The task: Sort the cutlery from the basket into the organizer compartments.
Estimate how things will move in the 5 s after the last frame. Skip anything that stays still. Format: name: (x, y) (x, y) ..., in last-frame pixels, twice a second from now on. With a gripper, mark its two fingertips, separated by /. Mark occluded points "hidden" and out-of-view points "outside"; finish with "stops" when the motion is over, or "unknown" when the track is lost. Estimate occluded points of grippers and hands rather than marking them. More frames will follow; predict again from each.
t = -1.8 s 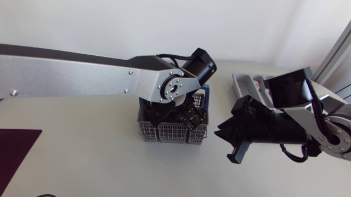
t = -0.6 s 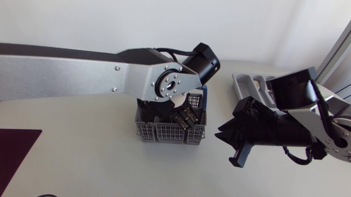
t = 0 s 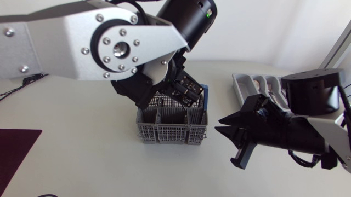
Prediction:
small metal spoon: (178, 102) (199, 107) (207, 109) (207, 114) (207, 119) (207, 122) (208, 122) (209, 122) (215, 124) (220, 126) (237, 127)
robot's left gripper: (172, 76)/(166, 84) (182, 95)/(182, 95) (197, 107)/(197, 107) (194, 109)/(194, 109) (192, 115)/(192, 115) (191, 117)/(191, 117) (193, 119)/(193, 119) (194, 119)/(194, 119) (194, 120)/(194, 120) (195, 92)/(201, 107) (164, 33)/(183, 55)
robot's right gripper: (215, 130)/(219, 123) (216, 123)/(221, 116) (211, 120)/(215, 112) (209, 120)/(213, 113) (209, 119)/(213, 111) (205, 125)/(211, 115) (205, 127)/(210, 117) (204, 125)/(207, 119) (206, 122)/(206, 121) (208, 128)/(209, 128) (233, 131)/(233, 131)

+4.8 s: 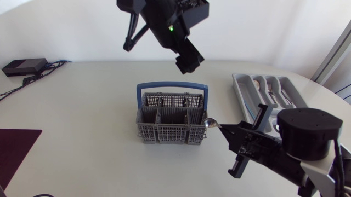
small metal spoon: (223, 127) (257, 126) (283, 126) (294, 127) (293, 129) (291, 129) hidden hidden (291, 129) (291, 129) hidden
gray cutlery basket with blue handle: (172, 114) (172, 114) (172, 114) (172, 114) (172, 114) (172, 114) (171, 114) (170, 114) (167, 112) (167, 109) (168, 108)
robot's left gripper: (177, 54)/(192, 75) (149, 19)/(171, 40) (117, 21)/(142, 40) (107, 45)/(132, 62) (100, 53)/(125, 69) (100, 65)/(124, 81) (106, 96)/(120, 107) (123, 120)/(124, 121) (132, 120)/(132, 120) (134, 114)/(135, 114) (130, 111)/(130, 111)
robot's right gripper: (220, 127)/(220, 127) (250, 131)/(251, 131) (282, 128)/(282, 128) (293, 127)/(293, 127) (287, 130)/(287, 128) (294, 116)/(295, 106) (245, 113)/(248, 104) (209, 119)/(209, 118) (199, 117)/(199, 117) (199, 114)/(199, 114) (203, 116)/(203, 116)

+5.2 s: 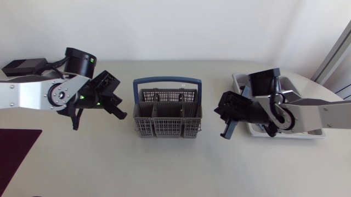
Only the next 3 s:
robot's left gripper: (122, 104)/(122, 105) (93, 89)/(103, 97) (67, 87)/(93, 103) (55, 96)/(86, 112) (49, 113)/(80, 121) (47, 123)/(77, 125) (47, 123)/(77, 125)
robot's right gripper: (215, 112)/(215, 112) (243, 107)/(251, 96) (259, 112)/(285, 91) (281, 106)/(318, 91) (282, 112)/(319, 100) (287, 116)/(326, 106) (282, 119)/(319, 114)

